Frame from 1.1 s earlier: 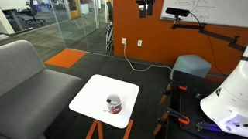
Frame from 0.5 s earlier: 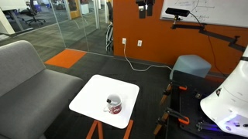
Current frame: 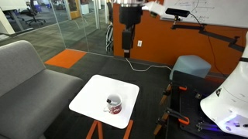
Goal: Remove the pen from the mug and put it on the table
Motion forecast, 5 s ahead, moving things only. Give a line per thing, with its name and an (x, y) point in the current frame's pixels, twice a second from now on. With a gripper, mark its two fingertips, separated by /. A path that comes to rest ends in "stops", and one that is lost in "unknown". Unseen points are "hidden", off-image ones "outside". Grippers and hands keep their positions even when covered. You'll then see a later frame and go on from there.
gray marker pen with black cap: (113, 102) (113, 102) (113, 102) (113, 102) (113, 102) (113, 102) (113, 102) (112, 101) (109, 96) (107, 84) (107, 84)
gripper: (130, 46)/(127, 55) (113, 80)/(115, 94) (110, 81)/(111, 95) (109, 85)/(112, 98) (113, 91)/(114, 100) (113, 94)/(113, 102) (112, 98)/(112, 104) (111, 101)/(112, 103) (108, 96)/(108, 98) (103, 80)/(104, 83) (105, 77)/(106, 78)

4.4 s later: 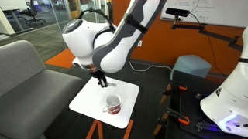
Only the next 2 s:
gripper: (105, 84)/(106, 86) (104, 76)/(104, 78) (107, 82)/(108, 84) (104, 83)/(105, 85) (104, 83)/(106, 88)

